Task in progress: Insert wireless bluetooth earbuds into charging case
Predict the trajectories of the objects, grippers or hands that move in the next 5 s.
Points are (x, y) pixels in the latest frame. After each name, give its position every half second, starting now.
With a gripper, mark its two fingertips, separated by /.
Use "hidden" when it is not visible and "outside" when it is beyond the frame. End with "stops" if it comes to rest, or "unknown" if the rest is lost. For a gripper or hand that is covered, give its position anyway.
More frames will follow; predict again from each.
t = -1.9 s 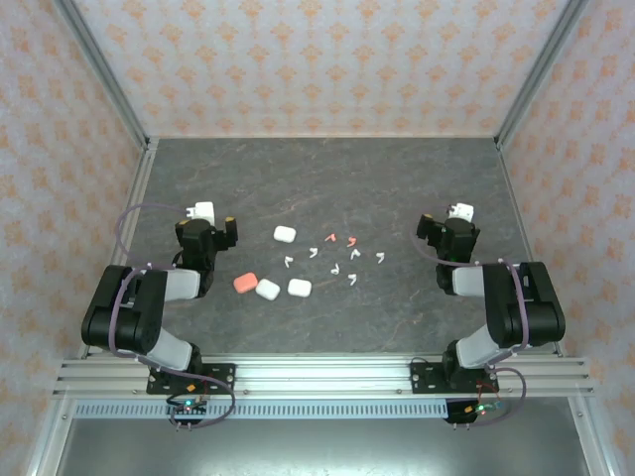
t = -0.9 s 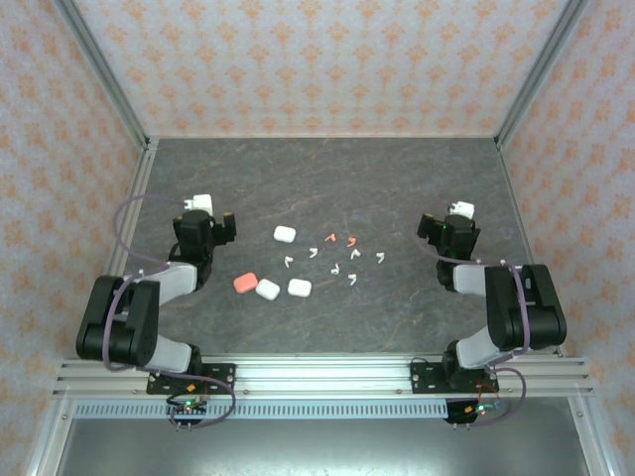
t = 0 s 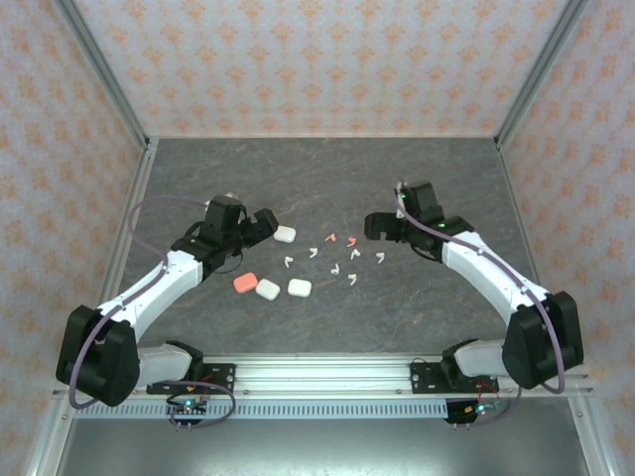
white charging case: (300, 288) (300, 288) (300, 288) (300, 288) (299, 286) (302, 270) (310, 227) (307, 224) stops
robot's left gripper: (244, 235)/(273, 220) (242, 238)/(270, 222) (238, 236)/(267, 219) (236, 239)/(264, 222) (235, 241)/(264, 224) (241, 236)/(270, 220) (276, 219)/(296, 211) (300, 226)/(314, 224) (308, 227)/(317, 227) (310, 226)/(315, 226) (311, 219)/(314, 219)
robot's right gripper: (370, 229)/(403, 223) (323, 276)/(346, 252) (303, 306)/(314, 273) (301, 305)/(308, 278) (301, 302)/(305, 284) (308, 281)/(312, 268) (317, 235)/(323, 220) (315, 231)/(321, 215) (312, 232)/(318, 216) (310, 233)/(316, 216) (318, 245)/(332, 210)

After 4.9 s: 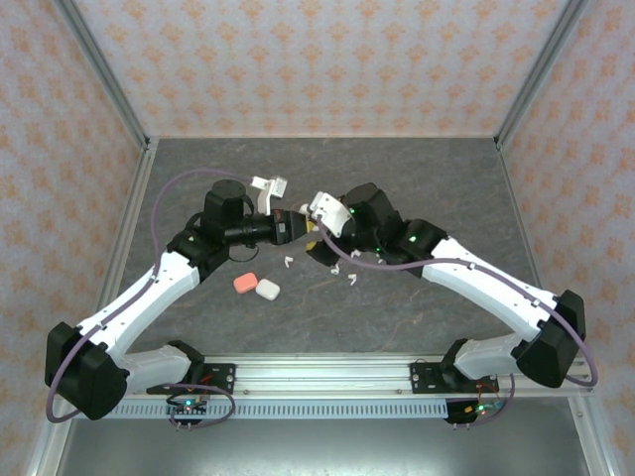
white charging case: (307, 222) (319, 212) (324, 208) (324, 208) (324, 207) (324, 208) (314, 216) (304, 222) (294, 227) (288, 230) (287, 231)
robot's left gripper: (311, 223)/(315, 224) (318, 209)/(321, 212) (324, 211)/(328, 215) (324, 211)/(328, 216) (324, 210)/(328, 215) (326, 213)/(330, 218) (318, 223)/(321, 228) (303, 229)/(306, 234) (291, 235)/(295, 241) (286, 239)/(290, 244) (285, 238)/(290, 244)
robot's right gripper: (312, 247)/(325, 213) (347, 223)/(366, 198) (341, 214)/(356, 191) (337, 214)/(352, 192) (337, 203)/(353, 180) (338, 202)/(356, 181) (353, 204)/(375, 191) (348, 248)/(365, 246) (305, 250)/(317, 247) (283, 259)/(293, 254) (279, 259)/(289, 255)

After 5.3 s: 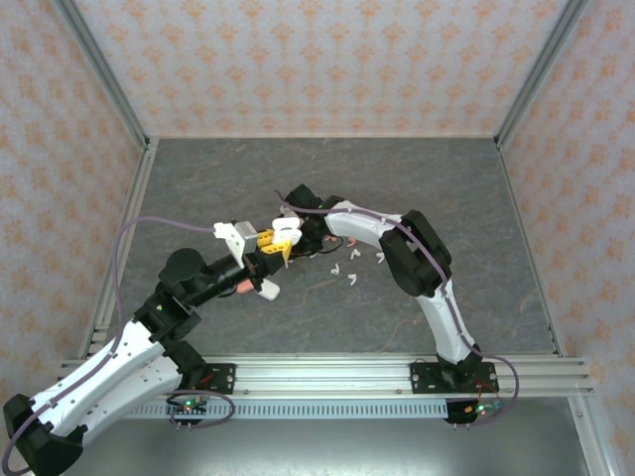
white charging case: (287, 231) (287, 231) (288, 231) (295, 230) (305, 231) (308, 231) (310, 231) (312, 231) (311, 229) (309, 225) (304, 225)
white earbud: (289, 261) (288, 262) (294, 258) (317, 236) (334, 217) (325, 223) (315, 229) (309, 231) (306, 231) (303, 229) (298, 227)
robot's left gripper: (285, 238)/(290, 244) (285, 238)/(290, 243) (285, 237)/(289, 243) (294, 237)/(298, 242) (309, 238)/(313, 243) (314, 236)/(317, 241) (314, 236)/(317, 241) (314, 236)/(317, 241) (314, 235)/(317, 240) (312, 231)/(315, 237) (302, 229)/(305, 235)
robot's right gripper: (281, 261)/(290, 257) (283, 262)/(290, 259) (285, 262)/(290, 260) (324, 231)/(329, 229) (345, 210)/(349, 207) (323, 216)/(327, 212) (318, 221)/(322, 216) (312, 226)/(316, 222) (308, 231)/(312, 226) (307, 222)/(317, 207) (345, 197)/(359, 190)

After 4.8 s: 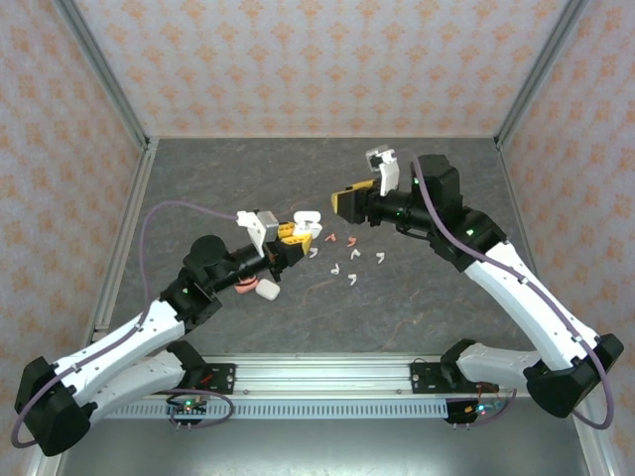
white charging case: (308, 224) (298, 225) (295, 226) (293, 227) (291, 227) (290, 228) (290, 228) (289, 227) (289, 227) (289, 227) (300, 223)
white earbud: (302, 227) (292, 227) (289, 228) (287, 229) (285, 229) (284, 230) (284, 230) (283, 229) (283, 229) (283, 229) (294, 225)
robot's left gripper: (307, 231)/(311, 236) (297, 232)/(301, 237) (294, 233)/(298, 238) (293, 234)/(297, 240) (290, 234)/(294, 239) (289, 235)/(293, 240) (289, 235)/(293, 240) (288, 234)/(293, 240) (288, 234)/(292, 239) (288, 234)/(292, 240) (300, 230)/(304, 235)
robot's right gripper: (332, 202)/(345, 191) (335, 218)/(348, 216) (312, 250)/(326, 249) (304, 250)/(318, 249) (306, 256)/(318, 253) (312, 256)/(319, 254) (312, 255)/(322, 252) (307, 250)/(318, 246) (308, 252)/(318, 248) (311, 251)/(317, 249) (338, 215)/(345, 213)

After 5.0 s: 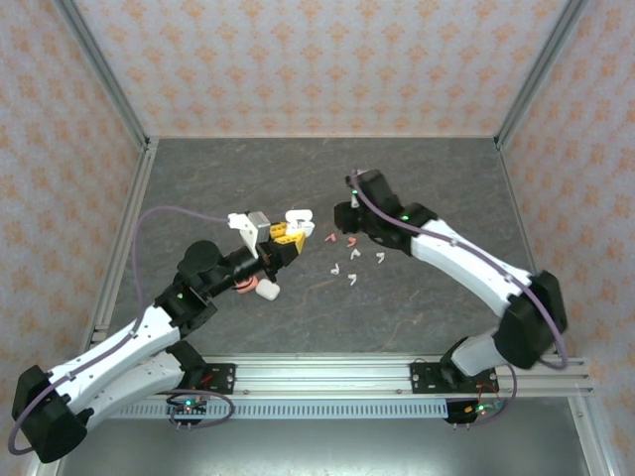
white charging case: (300, 223) (319, 216) (327, 212) (327, 211) (327, 210) (327, 209) (327, 208) (328, 208) (329, 211) stops
white earbud: (294, 225) (313, 217) (322, 213) (321, 212) (321, 211) (321, 210) (321, 210) (321, 210) (320, 210) hidden hidden
robot's left gripper: (299, 230)/(303, 235) (319, 221)/(323, 225) (331, 220)/(335, 225) (329, 217)/(333, 222) (328, 215)/(332, 220) (329, 215)/(333, 220) stops
robot's right gripper: (337, 216)/(344, 214) (351, 183)/(358, 179) (340, 193)/(347, 188) (336, 199)/(342, 194) (333, 204)/(339, 199) (330, 209)/(338, 202) (329, 206)/(346, 192) (325, 209)/(346, 190) (324, 214)/(335, 199) (330, 215)/(341, 198) (336, 200)/(360, 182)

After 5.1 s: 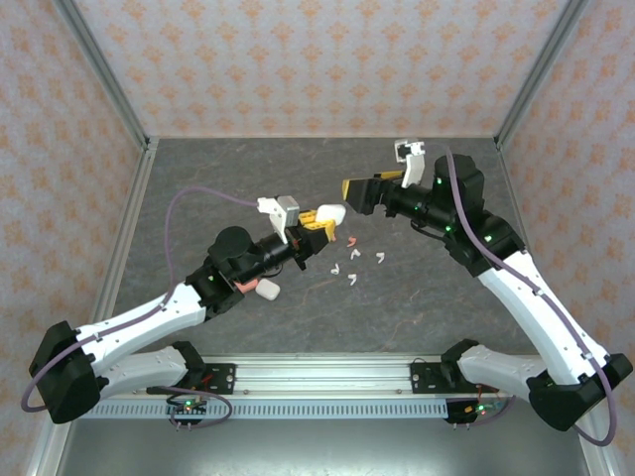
white charging case: (330, 214) (319, 198) (338, 199) hidden hidden (341, 219) hidden hidden hidden hidden hidden
robot's left gripper: (330, 217)/(334, 222) (320, 202)/(326, 203) (341, 203)/(346, 203) (347, 216)/(351, 215) (338, 219)/(350, 215) (317, 207)/(334, 202) (252, 200)/(280, 188) (208, 235)/(240, 218) (198, 246)/(228, 227) (201, 247)/(230, 228) (209, 245)/(238, 228)
robot's right gripper: (344, 191)/(371, 176) (374, 192)/(412, 187) (375, 201)/(413, 196) (374, 205)/(412, 200) (375, 208)/(412, 203) (365, 218)/(400, 207) (332, 235)/(361, 220) (296, 246)/(318, 224) (280, 247)/(296, 223) (281, 247)/(291, 231) (289, 246)/(296, 235)

